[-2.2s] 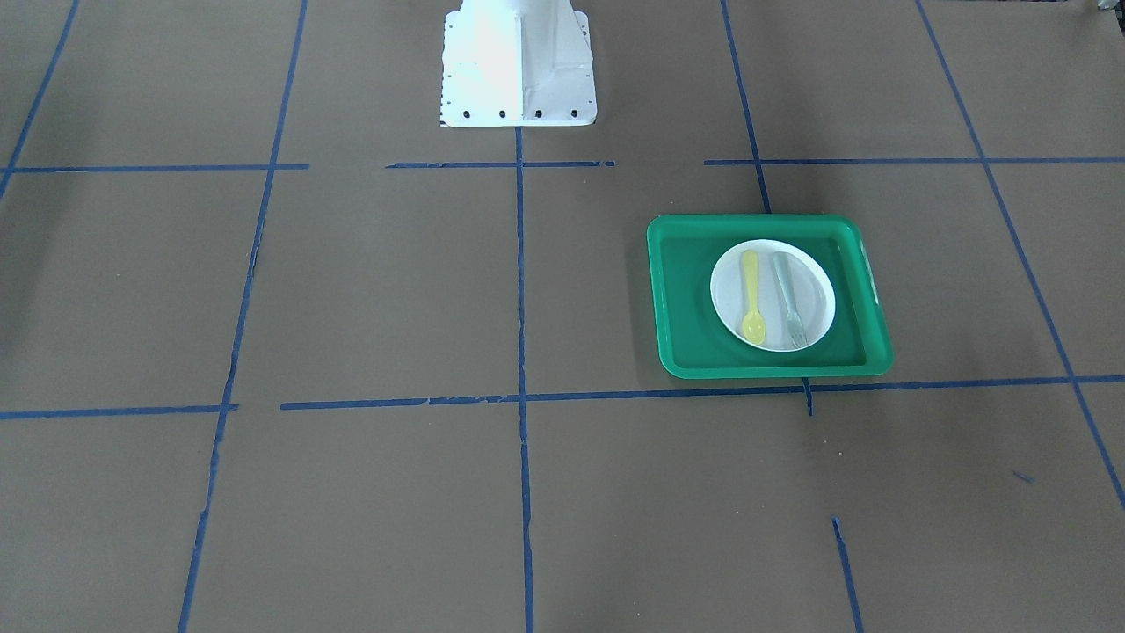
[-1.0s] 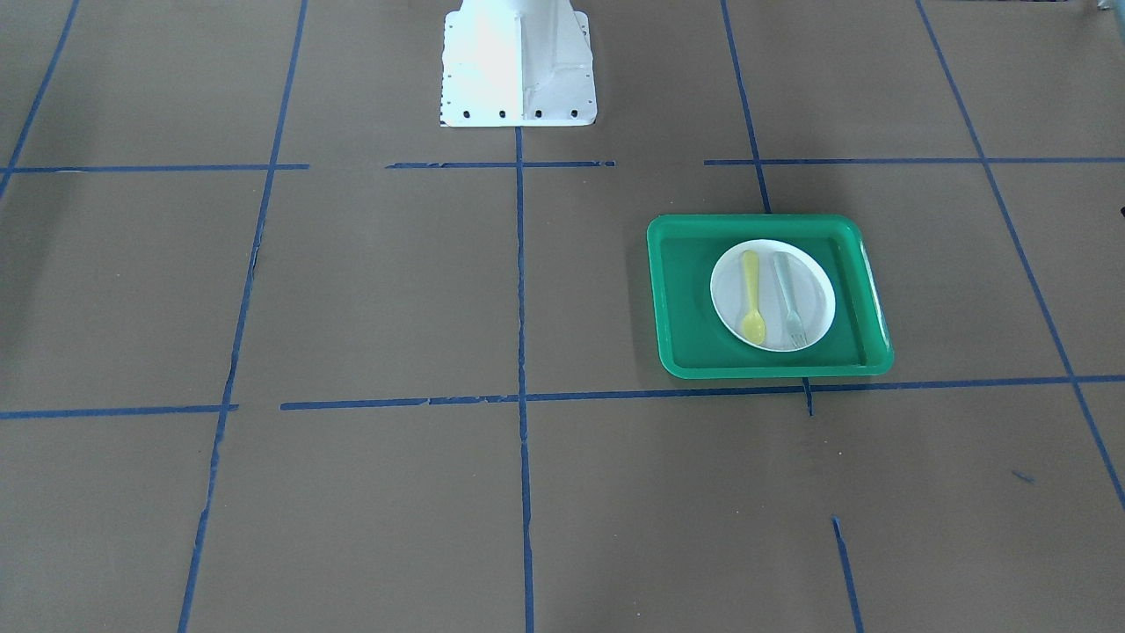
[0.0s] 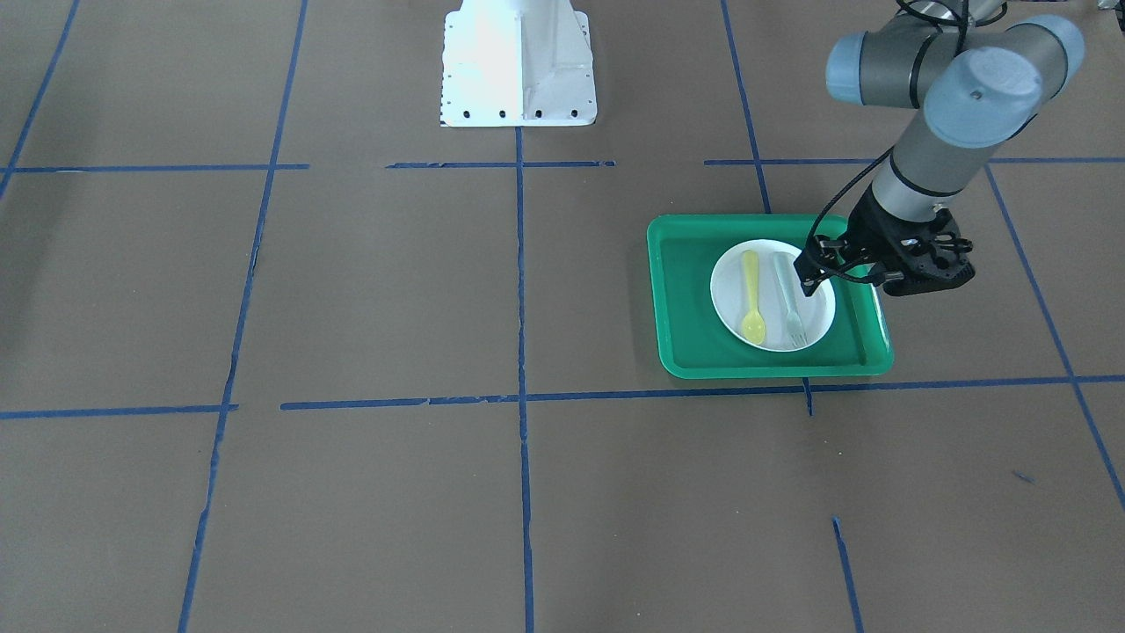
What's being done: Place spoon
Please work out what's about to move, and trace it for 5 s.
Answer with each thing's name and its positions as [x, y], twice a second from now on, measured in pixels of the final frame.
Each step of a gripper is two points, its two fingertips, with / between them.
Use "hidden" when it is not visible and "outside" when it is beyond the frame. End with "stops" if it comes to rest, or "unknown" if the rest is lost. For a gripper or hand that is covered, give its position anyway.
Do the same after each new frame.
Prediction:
yellow plastic spoon: [752, 299] [752, 299] [752, 299] [752, 299] [752, 299] [752, 298] [744, 296] [728, 293] [712, 290] [702, 290] [692, 290]
robot's left gripper: [871, 286]/[808, 294] [812, 297]/[756, 304] [780, 301]/[734, 306] [773, 305]/[737, 308] [770, 306]/[739, 308] [759, 306]/[749, 307] [756, 296]/[747, 296] [747, 284]/[737, 285] [716, 297]/[706, 298] [703, 298]/[693, 298] [693, 298]/[684, 299]

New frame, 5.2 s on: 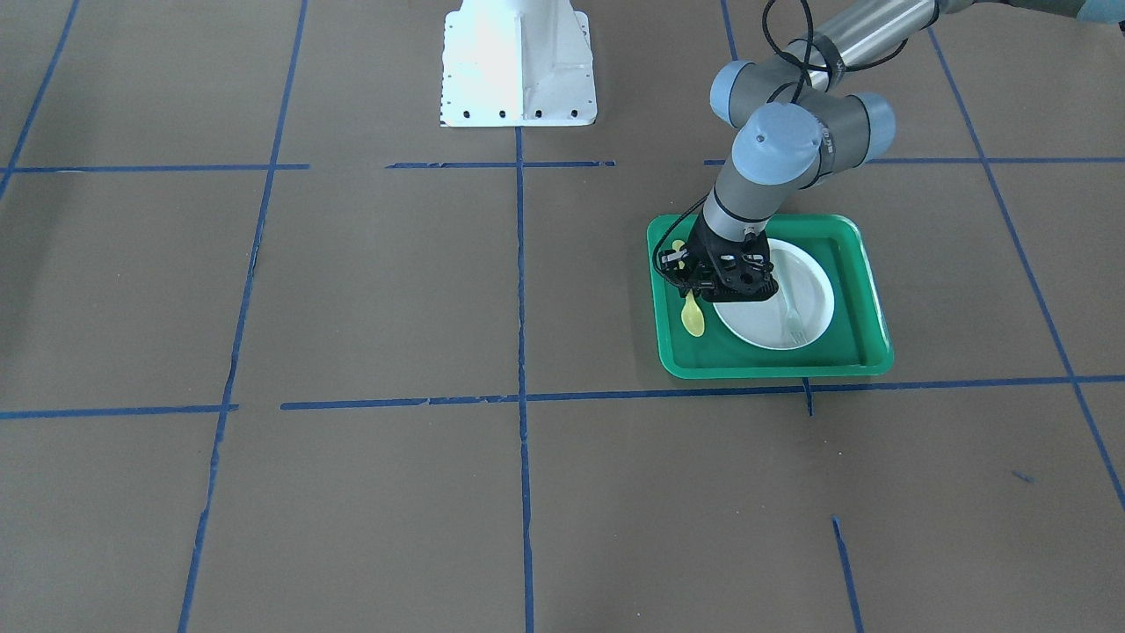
robot's left gripper: [693, 298]/[681, 298] [705, 292]/[673, 292] [779, 272]/[725, 273] [973, 288]/[886, 280] outside outside outside stops

